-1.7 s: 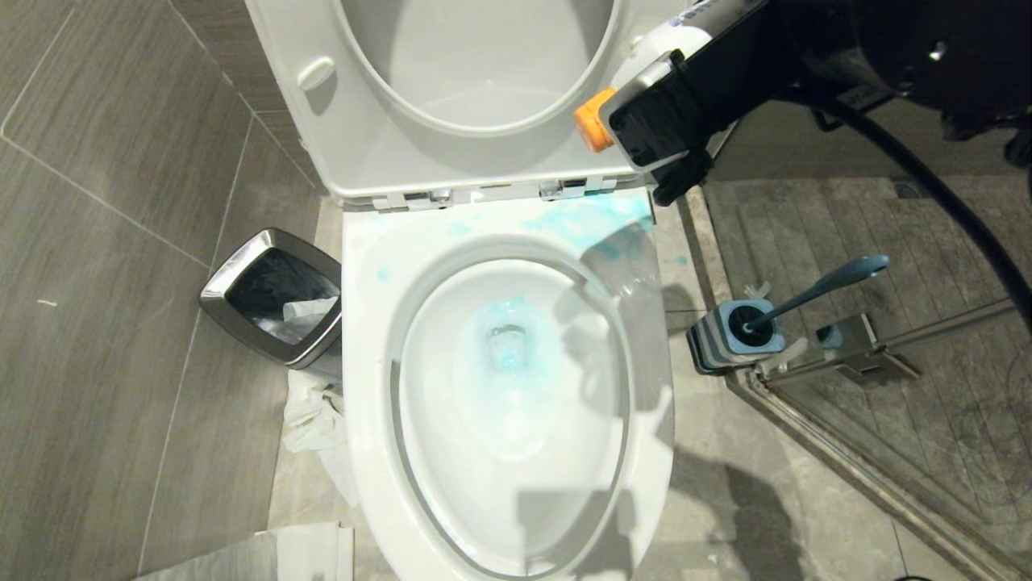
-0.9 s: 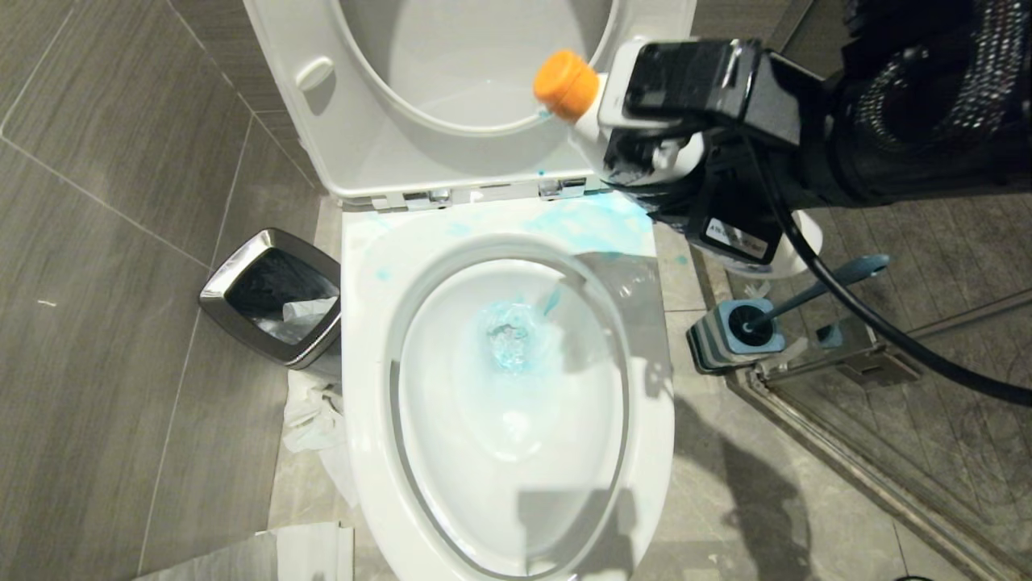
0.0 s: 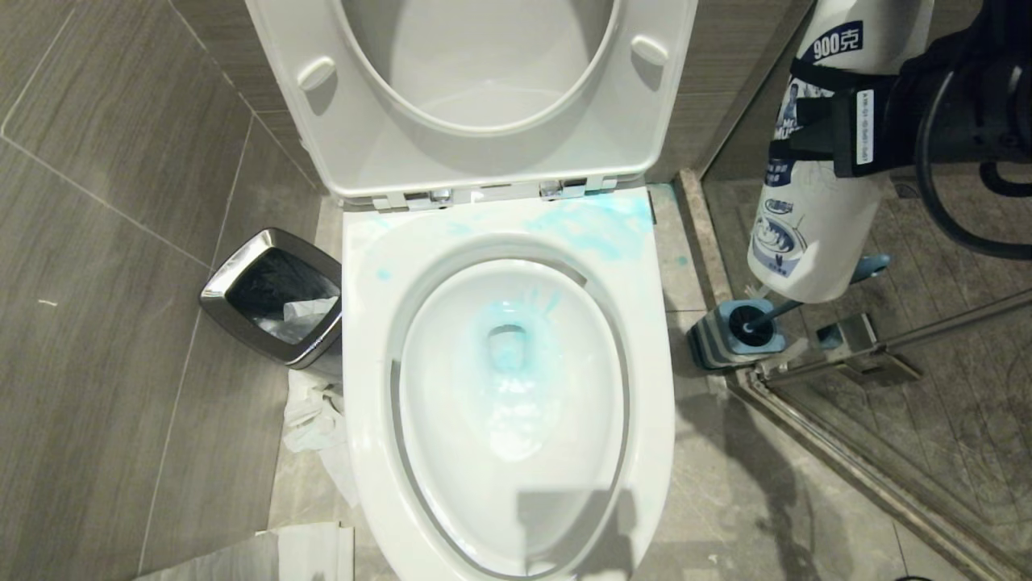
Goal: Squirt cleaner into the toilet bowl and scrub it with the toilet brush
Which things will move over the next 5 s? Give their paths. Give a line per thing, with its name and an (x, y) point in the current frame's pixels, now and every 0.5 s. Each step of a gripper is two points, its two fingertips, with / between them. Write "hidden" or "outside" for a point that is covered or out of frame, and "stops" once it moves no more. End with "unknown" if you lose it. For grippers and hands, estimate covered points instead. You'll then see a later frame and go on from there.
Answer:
white cleaner bottle with orange cap: (832, 126) (768, 152) (707, 176) (690, 198) (684, 222) (681, 230) (680, 233) (679, 235) (679, 236) (679, 229) hidden
blue toilet brush with black bristles: (790, 308) (790, 308) (790, 308) (790, 308) (790, 308) (790, 308) (790, 308) (790, 308) (799, 303) (830, 285) (853, 273)
robot's right gripper: (802, 141)/(851, 130) (786, 172)/(830, 164) (686, 183)/(717, 175) (674, 206)/(701, 195) (671, 228)/(697, 221) (651, 242)/(675, 238) (651, 244)/(674, 239) (657, 245)/(680, 239) (658, 243)/(681, 237) (656, 237)/(679, 231) (659, 212)/(683, 205)

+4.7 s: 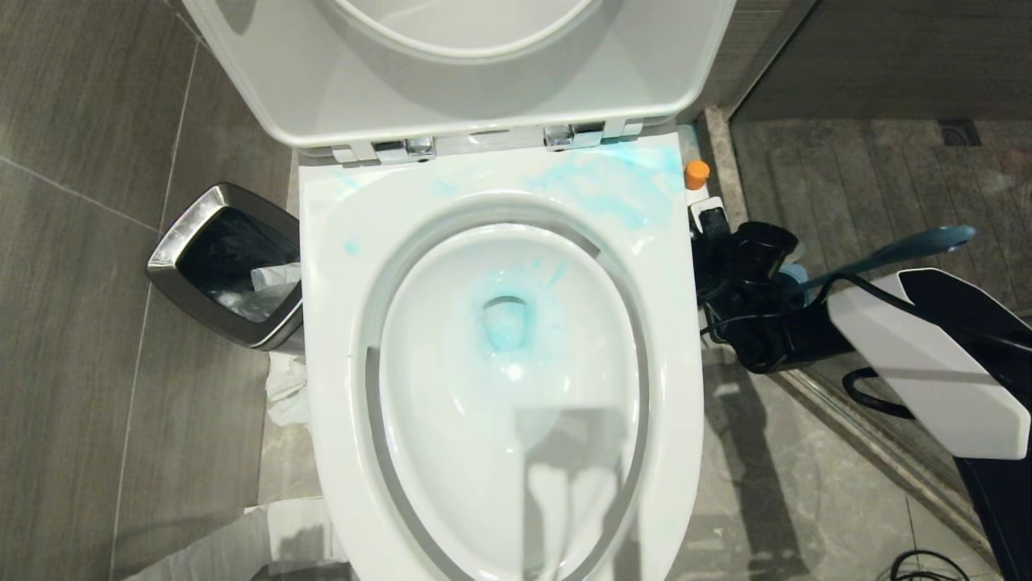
blue toilet brush with black bristles: (842, 278) (859, 270) (876, 263) (887, 258) stops
robot's right gripper: (657, 233)/(680, 226) (659, 206)/(684, 199) (654, 188)/(678, 181) (641, 195)/(680, 183) (636, 205)/(688, 190) (643, 233)/(700, 216) (692, 241)/(726, 232) (771, 252)/(772, 251) (792, 266)/(794, 266) (781, 293)/(782, 293) (793, 316)/(795, 316)

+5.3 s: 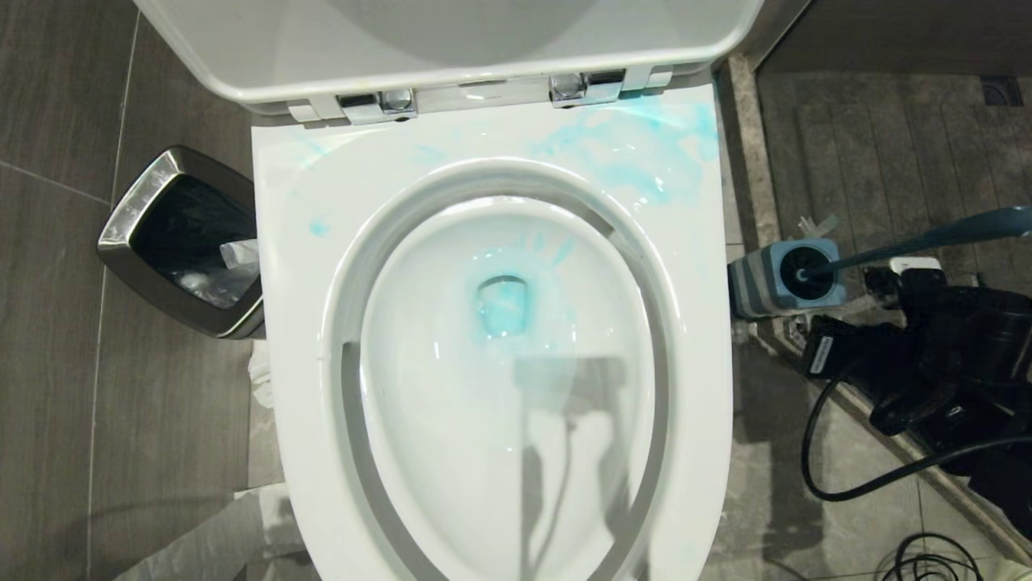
blue toilet brush with black bristles: (887, 258) (887, 258) (887, 258) (887, 258) (887, 257) (887, 252) (882, 233) (883, 232) (899, 220) (918, 181) (911, 126)
robot's right gripper: (817, 326)/(824, 327) (827, 333)/(891, 331) (855, 312)/(946, 305) (853, 277)/(948, 265) (838, 253)/(931, 238) (853, 221)/(928, 208) (880, 220)/(894, 217) (881, 227)/(896, 223) (924, 202)/(941, 198) (963, 134)/(980, 131) (983, 40)/(1001, 38)

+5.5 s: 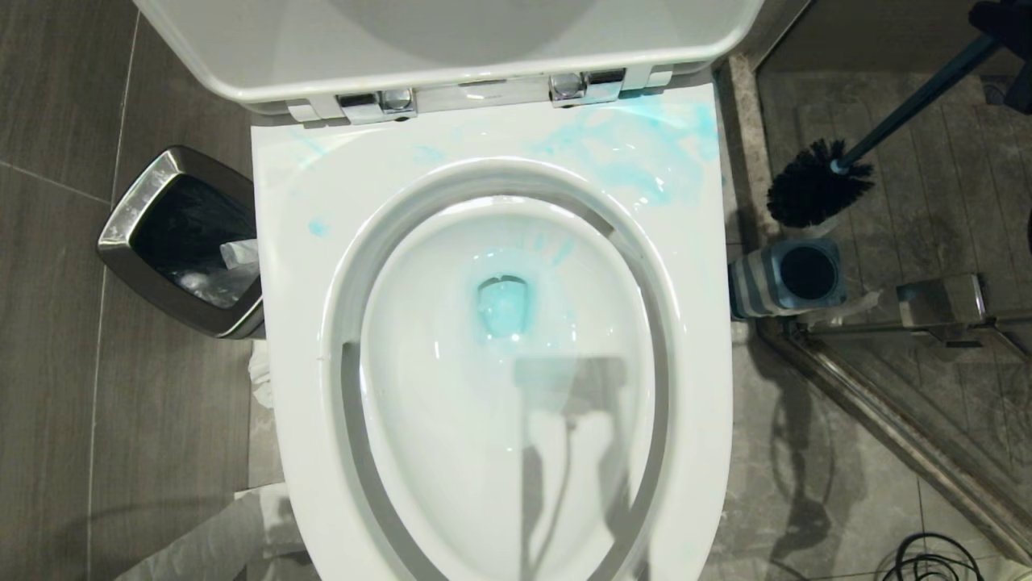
blue toilet brush with black bristles: (913, 108) (916, 108) (864, 107) (783, 120) (651, 160) (569, 198) (543, 234) (518, 270) (505, 287) stops
robot's right gripper: (988, 15)/(1007, 12) (1015, 3)/outside outside outside outside (540, 132)/(559, 130) (521, 209)/(536, 206) (501, 246)/(513, 244) (497, 265)/(507, 263) (496, 227)/(508, 224) (494, 248)/(506, 245)

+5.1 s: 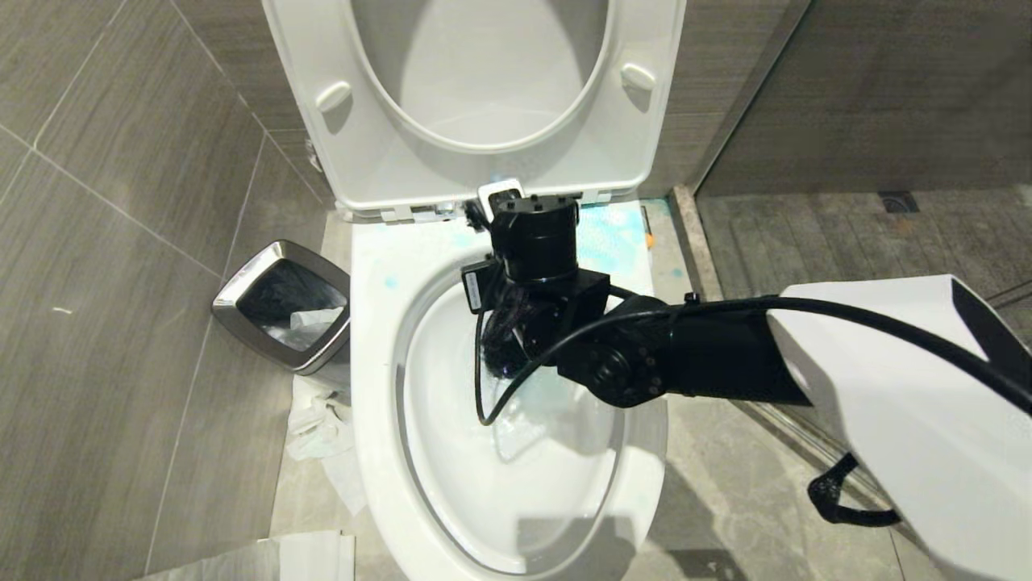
blue toilet brush with black bristles: (501, 287) (501, 280) (516, 257) (493, 249) (442, 255) (455, 332) (506, 327) (577, 280) (582, 235) (509, 235) (443, 278)
robot's right gripper: (493, 258)/(504, 255) (490, 264)/(501, 262) (511, 228)/(523, 226) (501, 199)/(514, 196) (420, 228)/(435, 225) (414, 327)/(429, 320) (514, 369)/(530, 360) (597, 278)/(612, 272) (574, 209)/(588, 206) (508, 198)/(521, 195) (412, 257)/(427, 253)

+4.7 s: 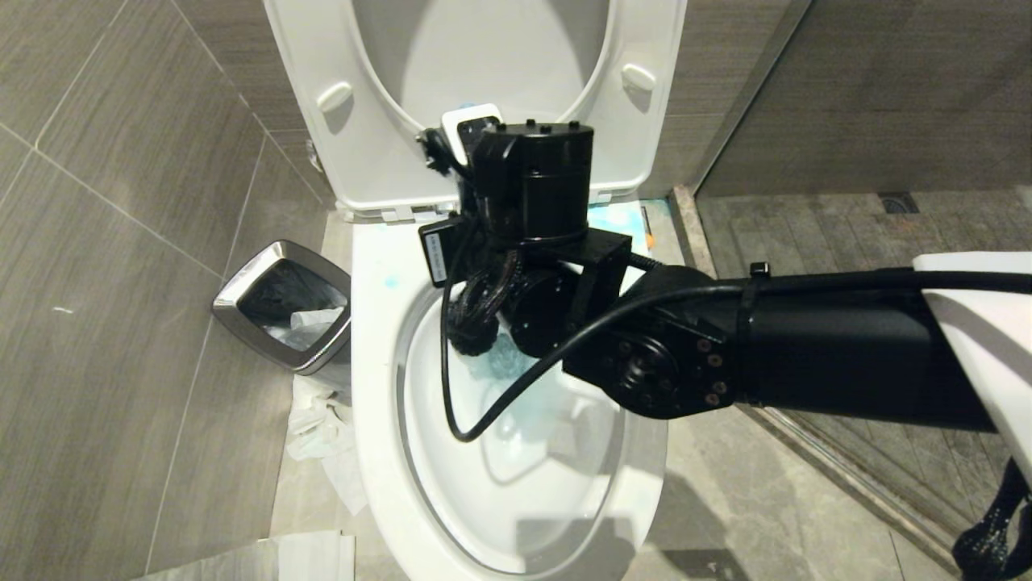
blue toilet brush with black bristles: (471, 242) (418, 309) (478, 373) (509, 333) (530, 279) (546, 232) (494, 277) (442, 321) (483, 352) (556, 297) (550, 245)
robot's right gripper: (460, 217)/(474, 214) (393, 308)/(408, 302) (462, 393)/(477, 383) (563, 318)/(577, 312) (579, 233)/(593, 230) (532, 203)/(545, 200) (447, 215)/(460, 212) (369, 306)/(385, 299) (468, 364)/(482, 356) (567, 274)/(581, 269) (545, 216)/(558, 213)

